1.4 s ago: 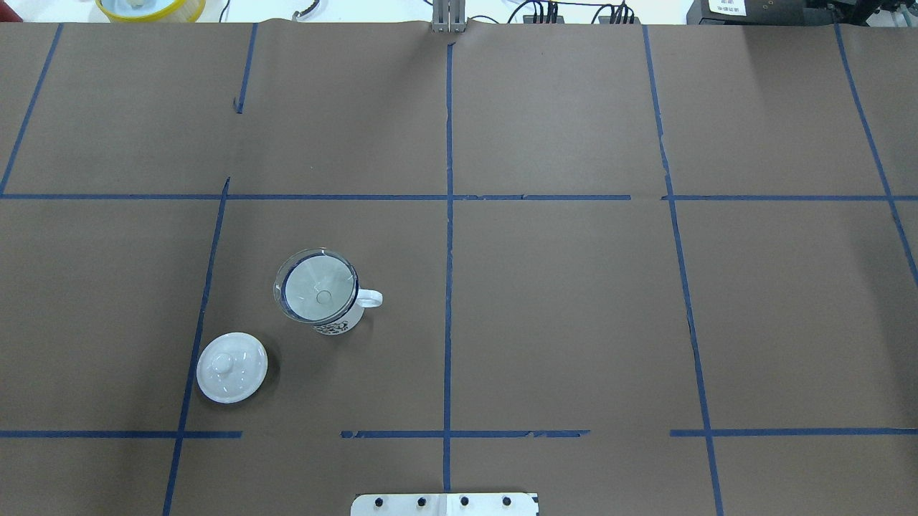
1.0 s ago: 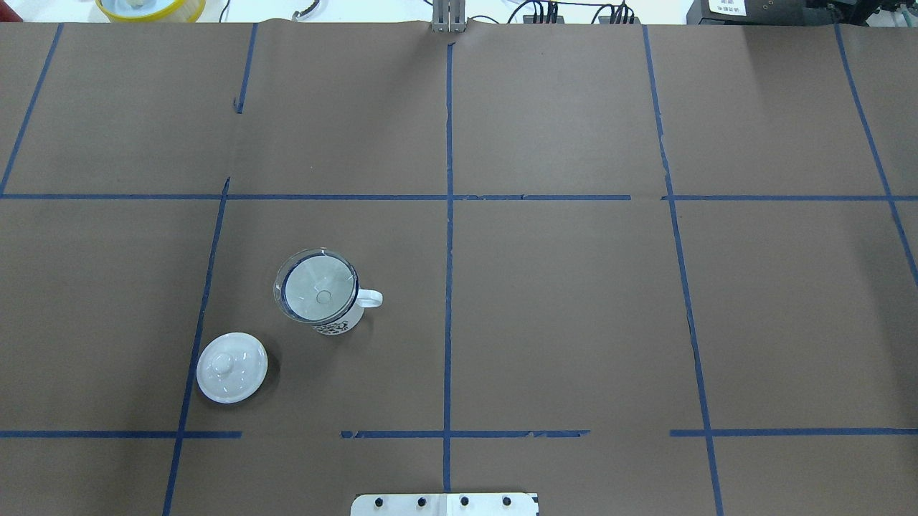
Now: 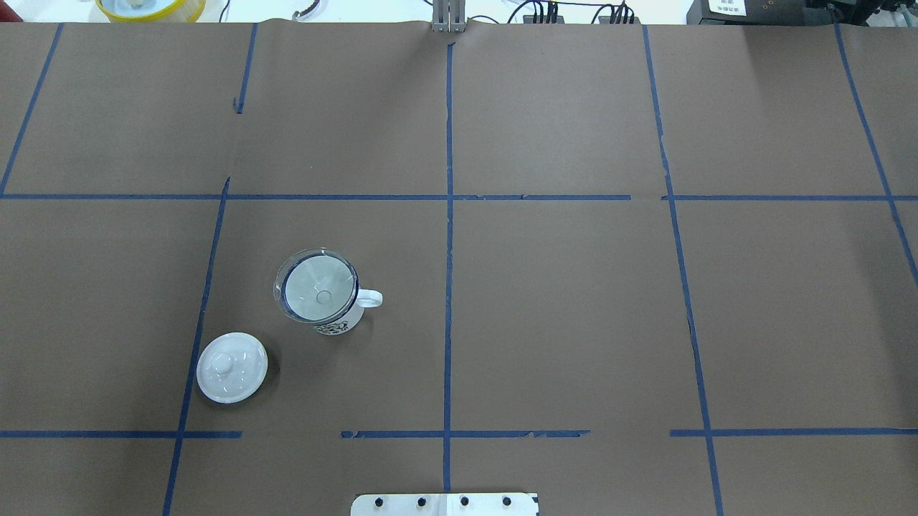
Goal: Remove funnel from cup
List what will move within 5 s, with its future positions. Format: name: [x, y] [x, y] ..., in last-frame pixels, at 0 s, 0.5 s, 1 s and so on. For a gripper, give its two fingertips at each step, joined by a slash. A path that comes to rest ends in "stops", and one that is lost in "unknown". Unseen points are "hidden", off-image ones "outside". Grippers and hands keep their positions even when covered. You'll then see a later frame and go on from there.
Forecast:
robot's left gripper: outside outside outside outside outside [45, 120]/[101, 103] [122, 159]/[181, 134] [203, 217]/[263, 189] [261, 249]/[318, 215] [293, 262]/[349, 232] [308, 281]/[360, 255]

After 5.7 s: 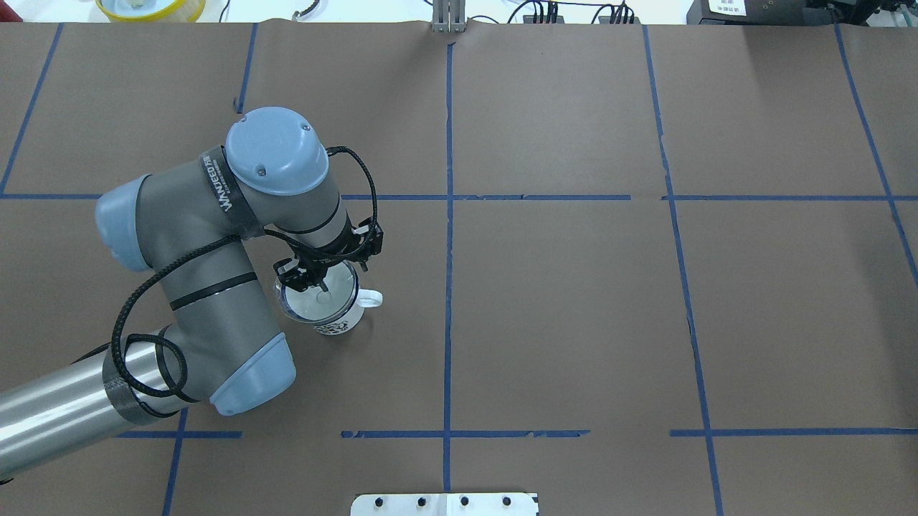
clear glass funnel: [316, 287] [316, 286] [317, 284] [320, 258] [325, 209] [330, 160] [327, 142] [322, 135] [332, 133] [343, 138] [353, 138]
robot's left gripper: [324, 285]/[362, 266] [334, 285]/[362, 272] [355, 276]/[358, 274] [353, 243]/[355, 242] [348, 172]/[350, 171] [358, 124]/[359, 122] [338, 102]/[339, 100] [327, 102]/[328, 100] [330, 102]/[332, 97] [325, 136]/[344, 95] [280, 182]/[316, 143]

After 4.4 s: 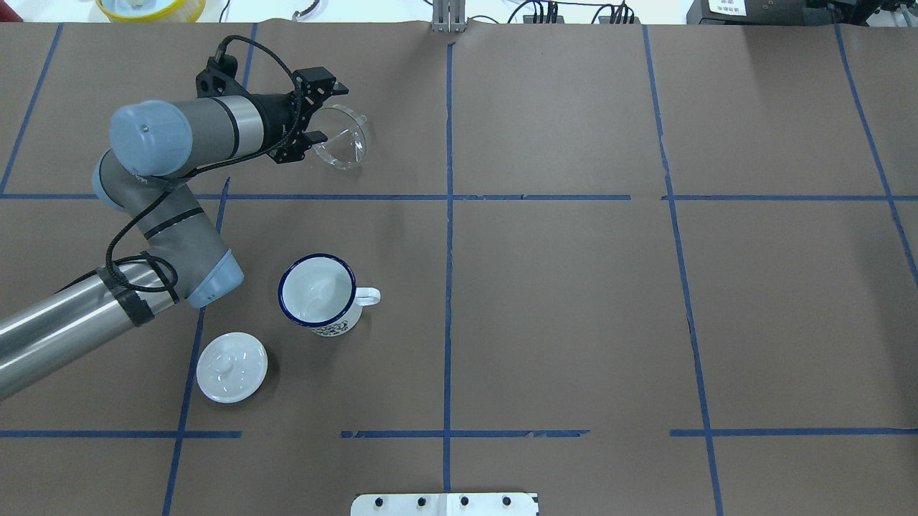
clear glass funnel: [341, 138] [351, 138] [361, 139] stops
white round lid: [232, 367] [232, 367] [232, 367] [232, 367] [232, 367] [232, 367] [230, 363] [224, 354] [218, 345] [233, 332] [271, 315]
robot's left gripper: [329, 125]/[344, 88] [292, 174]/[325, 133] [207, 231]/[251, 195] [181, 320]/[234, 289] [195, 355]/[247, 324] [205, 370]/[252, 341] [213, 366]/[244, 347] [216, 364]/[236, 352] [203, 355]/[224, 341] [212, 320]/[235, 304] [282, 301]/[302, 286]

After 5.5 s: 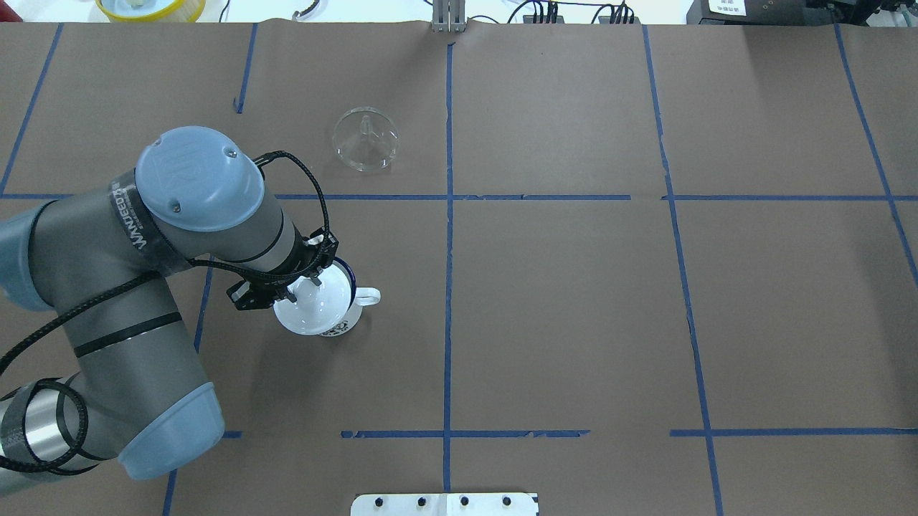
robot's left gripper: [295, 295]/[316, 281] [302, 291]/[323, 278] [299, 287]/[320, 274] [297, 287]/[317, 274] [298, 288]/[318, 275] [296, 289]/[320, 274] [271, 282]/[328, 251] [137, 218]/[207, 201] outside outside outside

